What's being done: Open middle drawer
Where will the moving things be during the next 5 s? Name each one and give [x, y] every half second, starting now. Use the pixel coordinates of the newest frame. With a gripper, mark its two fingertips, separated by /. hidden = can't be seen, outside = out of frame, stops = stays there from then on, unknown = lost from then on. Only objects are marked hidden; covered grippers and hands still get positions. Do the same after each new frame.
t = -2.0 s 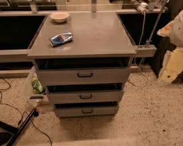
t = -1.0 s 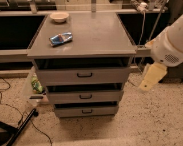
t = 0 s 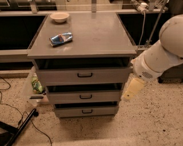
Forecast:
robot gripper: [123, 100]/[131, 62] [117, 104]/[127, 70] [114, 104]/[125, 71] [109, 105]/[122, 75] [104, 107]/[119, 79] [99, 110]/[115, 85] [94, 116]/[110, 93] [92, 118]/[108, 96] [90, 118]/[105, 96] [88, 118]/[102, 94] [87, 116]/[99, 92]

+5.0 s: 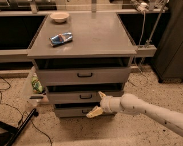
robot gripper: [87, 116]/[99, 92] [86, 114]/[97, 90] [84, 112]/[96, 89] [83, 111]/[94, 88] [83, 111]/[93, 88] [82, 115]/[92, 92] [82, 118]/[91, 95] [82, 122]/[92, 98] [82, 119]/[93, 94] [82, 115]/[94, 91] [82, 112]/[94, 89]

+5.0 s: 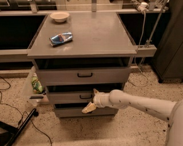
gray drawer with black handle: [85, 94] [85, 94] [85, 94] [85, 94] [85, 95] [85, 95] [85, 96] [85, 98] [85, 100] stops
robot gripper: [82, 112]/[94, 89] [80, 110]/[91, 88] [78, 110]/[89, 88] [78, 110]/[89, 89] [79, 112]/[90, 90] [79, 113]/[90, 91] [79, 115]/[90, 92] [77, 119]/[87, 96] [76, 123]/[85, 100] [76, 124]/[85, 100] [76, 125]/[86, 102]

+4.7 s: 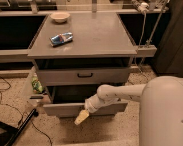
robot gripper: [75, 124]/[85, 100] [77, 125]/[86, 102] [77, 126]/[87, 103] [77, 127]/[87, 104] [78, 129]/[89, 106] [80, 134]/[92, 110] [80, 135]/[91, 110] [80, 130]/[91, 105] [84, 121]/[95, 99] [88, 121]/[98, 99] [89, 121]/[99, 101]

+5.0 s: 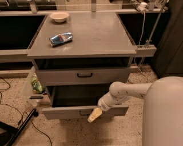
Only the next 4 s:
gray drawer with black handle: [85, 102] [85, 104] [86, 105] [86, 107] [86, 108] [86, 110] [86, 112] [86, 114] [86, 116]
robot gripper: [89, 121]/[99, 101] [88, 124]/[98, 104] [87, 127]/[97, 107] [85, 131]/[95, 109] [85, 135]/[95, 113] [85, 139]/[95, 116] [85, 144]/[96, 120] [85, 145]/[96, 123] [86, 145]/[97, 125]

